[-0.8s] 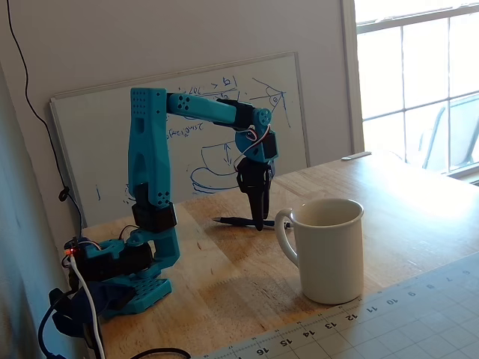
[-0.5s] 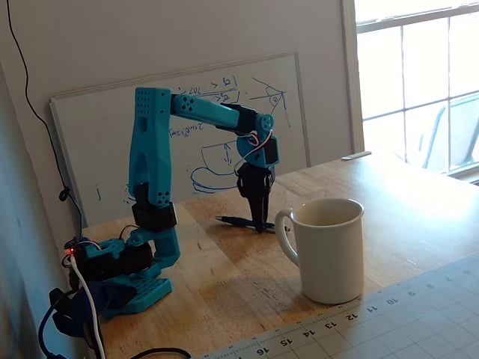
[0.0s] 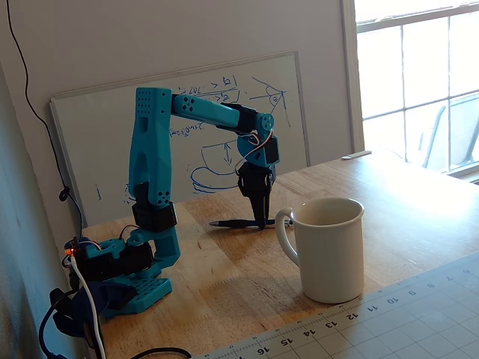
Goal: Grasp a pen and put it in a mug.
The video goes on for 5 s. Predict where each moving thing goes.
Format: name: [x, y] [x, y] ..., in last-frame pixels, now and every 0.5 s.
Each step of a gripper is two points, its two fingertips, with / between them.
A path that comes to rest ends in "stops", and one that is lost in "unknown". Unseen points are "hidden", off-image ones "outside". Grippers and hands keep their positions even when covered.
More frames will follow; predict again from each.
black and silver pen: [251, 224] [266, 192] [303, 135] [337, 87] [339, 88] [335, 114] [333, 153] [336, 211] [339, 237] stops
black robot gripper: [262, 229]/[266, 222] [279, 194]/[281, 189] [314, 130]/[314, 126] [345, 73]/[344, 70] [346, 71]/[345, 68] [342, 98]/[341, 95] [342, 137]/[342, 134] [344, 158]/[344, 155] [337, 137]/[340, 131] [317, 116]/[323, 106] [268, 160]/[273, 153]

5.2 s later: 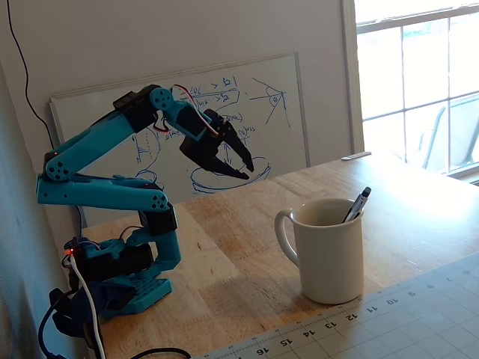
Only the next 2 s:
black robot gripper: [249, 178]/[253, 171] [236, 206]/[241, 199] [227, 228]/[231, 221] stops

